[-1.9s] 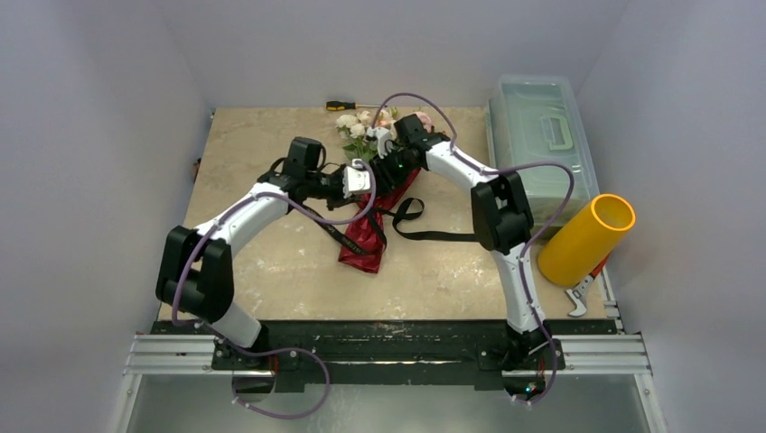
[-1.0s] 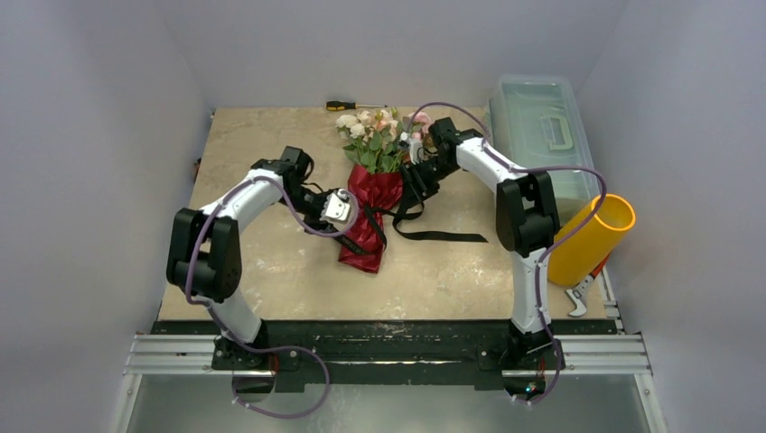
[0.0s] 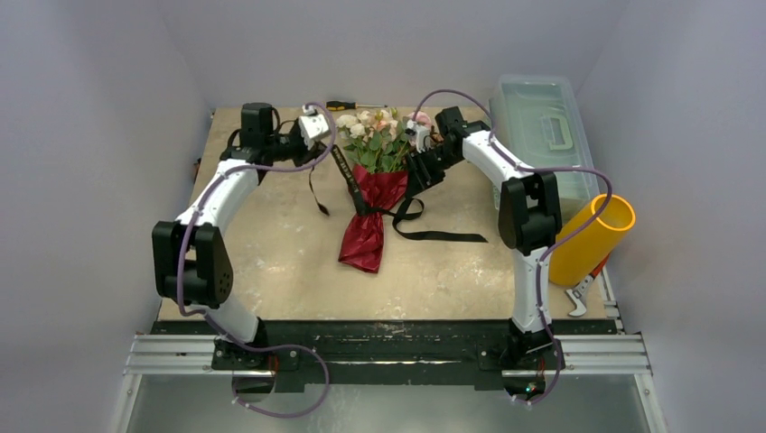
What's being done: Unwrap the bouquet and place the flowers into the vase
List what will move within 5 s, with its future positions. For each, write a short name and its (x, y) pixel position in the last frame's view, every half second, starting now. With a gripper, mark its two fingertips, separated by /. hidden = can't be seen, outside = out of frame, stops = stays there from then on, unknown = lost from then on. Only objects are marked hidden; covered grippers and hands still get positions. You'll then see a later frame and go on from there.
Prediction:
robot's left gripper: (328, 151)/(328, 151) (288, 158)/(293, 160) (340, 177)/(341, 180) (365, 210)/(365, 211) (368, 203)/(367, 205) (372, 203)/(371, 207) (378, 204)/(378, 205) (377, 203)/(377, 203) (375, 210)/(373, 216) (386, 193)/(385, 203) (370, 215)/(370, 215)
robot's right gripper: (405, 197)/(413, 193) (400, 188)/(406, 185) (370, 196)/(372, 195) (375, 206)/(378, 205) (377, 206)/(381, 204) (374, 194)/(378, 193) stops

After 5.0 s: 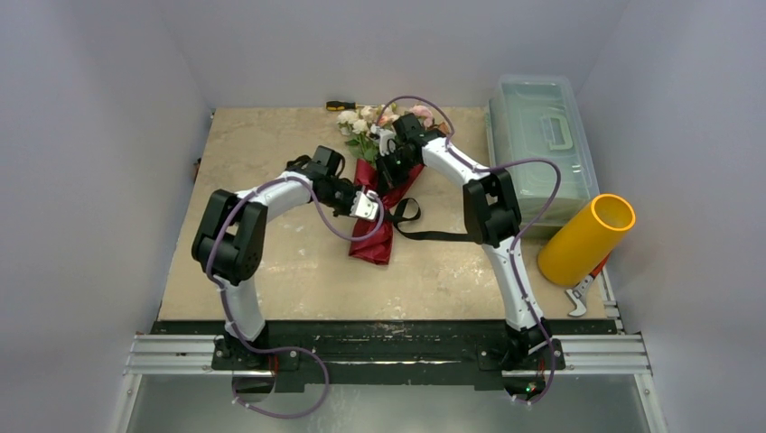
black ribbon: (387, 207) (384, 208) (386, 208) (387, 208) (386, 207) (385, 207) (349, 184) (332, 191) (328, 199) stops
robot's left gripper: (369, 215)/(369, 215) (359, 222)/(359, 222) (350, 211)/(346, 217) (377, 192)/(374, 203) (418, 208)/(409, 233) (412, 220)/(408, 233) (361, 162)/(361, 162) (295, 202)/(295, 202) (353, 180)/(353, 185) (376, 198)/(376, 200) (376, 199)/(375, 203)

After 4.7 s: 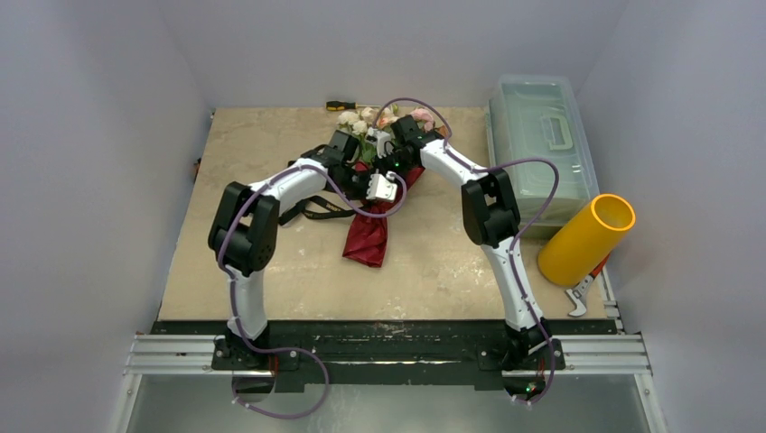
robot's left gripper: (376, 196)/(376, 199) (376, 200)/(375, 204) (375, 203)/(374, 205) (376, 200)/(376, 200) (374, 185)/(374, 185) (374, 192)/(374, 196) (375, 200)/(375, 201) (354, 187)/(354, 187) (356, 180)/(359, 183) (367, 197)/(368, 199) (347, 187)/(347, 187)

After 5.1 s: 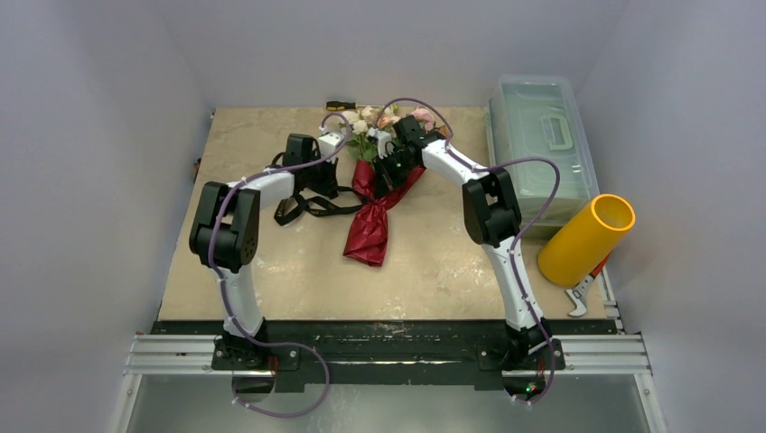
robot's left gripper: (338, 184)/(338, 184) (343, 180)/(350, 185) (361, 166)/(371, 169) (384, 188)/(385, 187) (382, 187)/(382, 187) stops
robot's right gripper: (378, 197)/(378, 197) (380, 197)/(382, 196) (393, 186)/(397, 184) (378, 197)/(382, 192) (372, 203)/(376, 197) (375, 200)/(376, 198) (385, 197)/(385, 197) (396, 200)/(397, 199) (382, 193)/(386, 186) (382, 202)/(384, 199) (399, 196)/(399, 196)

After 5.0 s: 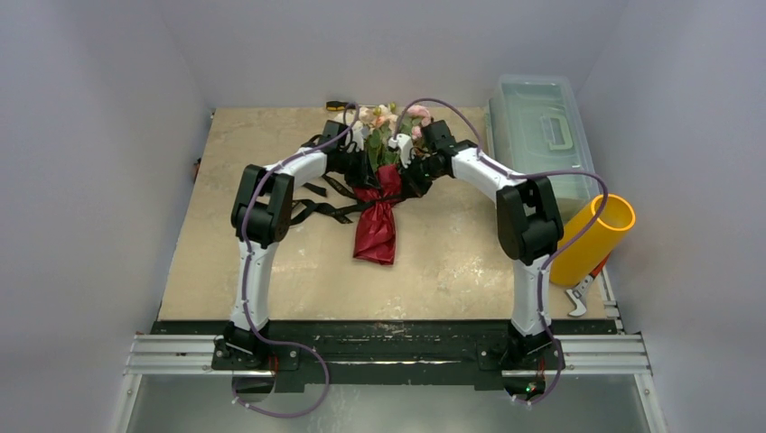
black ribbon: (329, 200) (329, 200) (329, 200) (332, 200) (348, 200) (358, 200) (358, 200) (360, 201) (365, 203) (371, 206) (375, 204)
robot's right gripper: (402, 197)/(402, 197) (401, 191)/(404, 186) (374, 200)/(379, 190) (380, 202)/(380, 202) (398, 188)/(398, 188) (421, 208)/(427, 201) (385, 195)/(390, 186) (396, 194)/(396, 194) (436, 204)/(439, 200) (390, 192)/(396, 183) (392, 195)/(392, 195)

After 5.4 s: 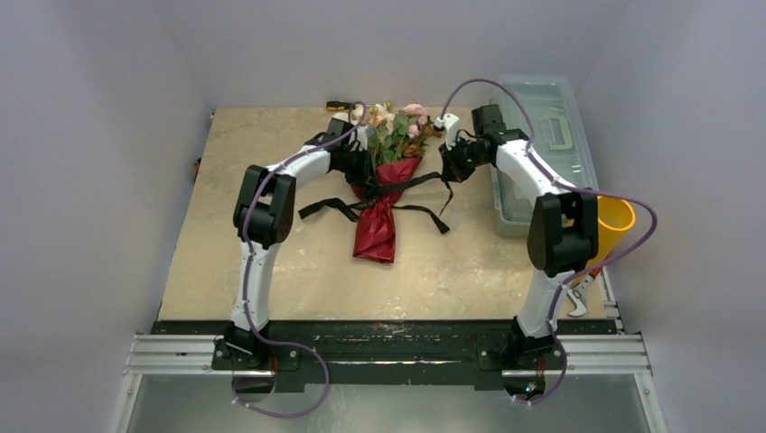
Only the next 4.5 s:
robot's left gripper: (377, 188)/(377, 188) (370, 186)/(370, 186) (361, 176)/(373, 178) (332, 178)/(345, 181) (323, 197)/(334, 198) (335, 201)/(342, 202) (326, 183)/(326, 183) (314, 173)/(314, 173) (318, 174)/(318, 174) (316, 147)/(316, 147)
robot's right gripper: (440, 180)/(440, 180) (475, 184)/(475, 184) (465, 190)/(477, 184) (407, 178)/(420, 169) (364, 186)/(376, 174) (358, 191)/(371, 178) (360, 195)/(372, 180) (360, 196)/(371, 181) (353, 182)/(363, 167) (360, 201)/(368, 188)

